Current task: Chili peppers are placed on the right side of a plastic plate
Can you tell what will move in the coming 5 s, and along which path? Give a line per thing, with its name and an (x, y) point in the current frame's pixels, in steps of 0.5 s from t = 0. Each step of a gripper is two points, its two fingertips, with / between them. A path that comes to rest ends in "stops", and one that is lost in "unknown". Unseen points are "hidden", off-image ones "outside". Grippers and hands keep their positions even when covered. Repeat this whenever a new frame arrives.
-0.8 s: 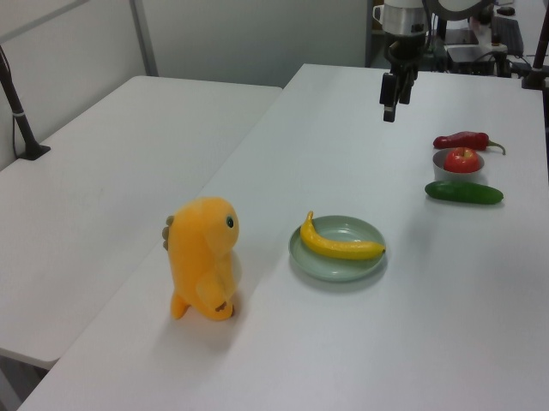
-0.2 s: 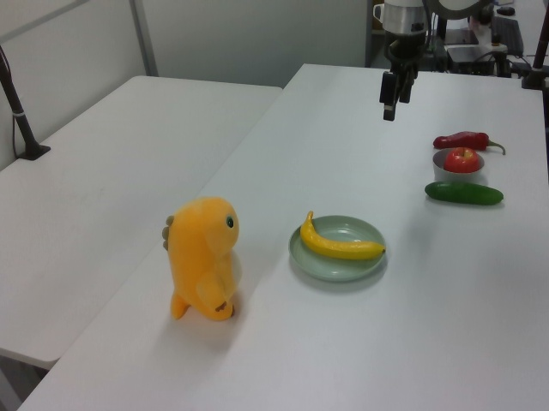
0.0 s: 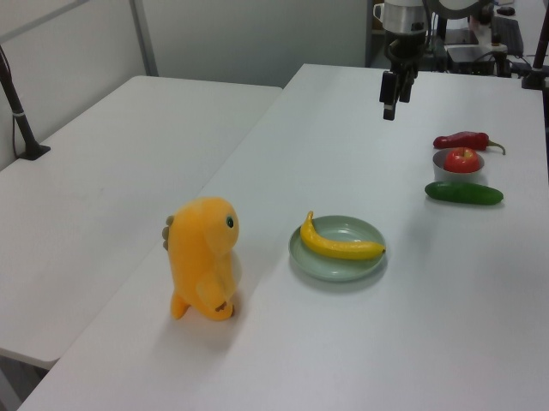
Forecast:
red chili pepper: (466, 141) (466, 141) (466, 141) (466, 141) (466, 141) (466, 141) (466, 141) (470, 143) (469, 143) (458, 137) (418, 118)
gripper: (404, 104)/(390, 120) (409, 93)/(394, 109) (425, 75)/(408, 89) (450, 81)/(437, 98) (465, 91)/(459, 109) (466, 113)/(462, 132) (464, 117)/(461, 136) (463, 128)/(461, 147) (467, 140)/(464, 154) (454, 142)/(452, 149) (413, 119)/(408, 124)

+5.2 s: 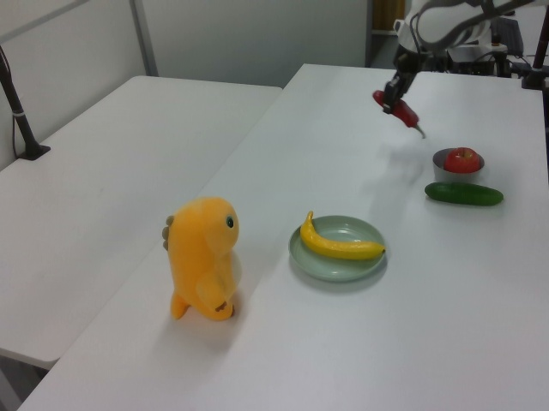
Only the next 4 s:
red chili pepper: (398, 110) (359, 121) (343, 160) (346, 193) (353, 213) stops
gripper: (392, 111)/(387, 115) (355, 121)/(348, 123) (336, 161)/(330, 163) (339, 195)/(333, 198) (346, 202)/(336, 208) (349, 181)/(335, 191) (375, 122)/(363, 135) (404, 104)/(394, 122) (407, 106)/(397, 125)

